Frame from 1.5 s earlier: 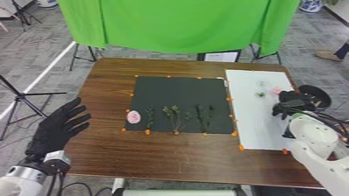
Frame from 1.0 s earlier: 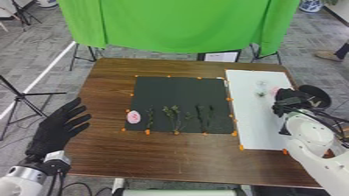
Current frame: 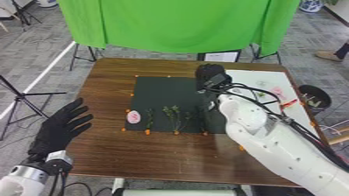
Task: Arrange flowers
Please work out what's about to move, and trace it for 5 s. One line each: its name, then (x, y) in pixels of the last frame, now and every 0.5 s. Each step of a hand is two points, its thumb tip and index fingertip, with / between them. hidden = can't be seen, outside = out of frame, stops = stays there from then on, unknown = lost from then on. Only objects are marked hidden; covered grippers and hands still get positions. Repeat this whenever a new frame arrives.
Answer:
right hand: (198, 88)/(198, 81) (171, 91)/(171, 85) (145, 95)/(143, 89) (146, 96)/(144, 88) (148, 97)/(145, 88) (149, 97)/(148, 85) (183, 80)/(186, 61) (246, 88)/(259, 67) (275, 104)/(285, 93) (285, 112)/(287, 104) (285, 112)/(285, 105)

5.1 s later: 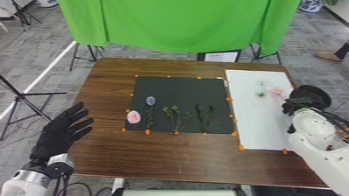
yellow flower: (287, 105) hidden hidden (190, 83) (181, 89) (169, 96) (165, 99) (160, 105) (153, 112) stops
right hand: (285, 112)/(284, 105) (272, 103)/(274, 97) (260, 95)/(264, 89) (201, 90)/(201, 81) (181, 94)/(179, 85) (170, 101)/(167, 92) (165, 103)/(162, 95) (166, 103)/(163, 93) (164, 106)/(161, 93) (157, 111)/(155, 98) (152, 111)/(152, 100)

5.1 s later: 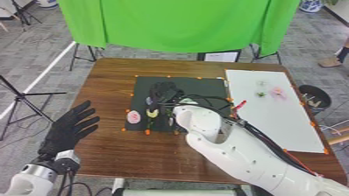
yellow flower: (153, 112) (152, 112) (152, 112) (153, 112) (156, 110) (160, 108) stops
right hand: (152, 111)/(151, 100) (152, 112)/(151, 102) (153, 113)/(152, 104) (154, 113)/(153, 104) (158, 109)/(155, 99) (161, 104)/(158, 94) (180, 97)/(178, 85) (209, 89)/(211, 73) (236, 85)/(242, 67) (255, 94)/(261, 82) (258, 98)/(262, 90)

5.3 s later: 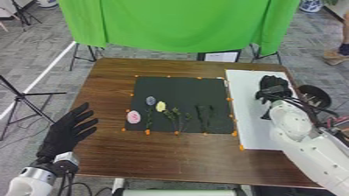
pale blue flower: hidden hidden hidden (186, 99) (185, 106) stops
pink ruffled flower: hidden hidden hidden (278, 93) (278, 93) (278, 93) (278, 93) (278, 93) (278, 94) (275, 95) (250, 92)
right hand: (257, 97)/(261, 90) (246, 91)/(250, 83) (216, 96)/(218, 88) (187, 102)/(186, 93) (187, 109)/(184, 100) (184, 107)/(185, 97) (182, 100)/(188, 88) (237, 92)/(243, 75) (271, 98)/(278, 85) (273, 97)/(274, 89) (248, 94)/(245, 86)

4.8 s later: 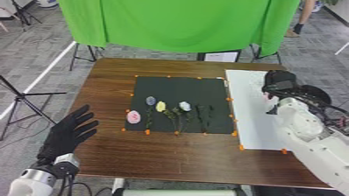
pink ruffled flower: (270, 94) (219, 88) hidden hidden hidden hidden (206, 100) stops
right hand: (269, 97)/(266, 89) (217, 90)/(213, 82) (209, 93)/(205, 84) (210, 94)/(206, 84) (207, 95)/(204, 85) (202, 97)/(202, 87) (205, 97)/(206, 86) (236, 90)/(240, 73) (247, 89)/(252, 71) (245, 91)/(249, 77) (243, 93)/(246, 83)

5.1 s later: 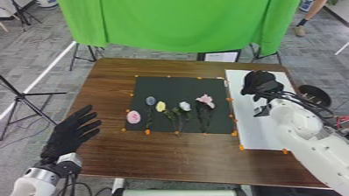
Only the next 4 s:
white flower: hidden (225, 109) (218, 114) (218, 119) stops
left hand: (99, 130)/(100, 122) (99, 130)/(100, 122) (99, 130)/(100, 122) (99, 130)/(101, 121) (100, 125)/(101, 117) (103, 118)/(102, 108) (106, 115)/(104, 105) (110, 115)/(108, 104) (110, 112)/(109, 102)
right hand: (243, 93)/(245, 84) (226, 115)/(225, 106) (219, 117)/(219, 109) (220, 120)/(225, 111) (237, 98)/(239, 86) (256, 96)/(260, 85) (259, 102)/(262, 92) (253, 106)/(255, 96) (250, 103)/(251, 93)

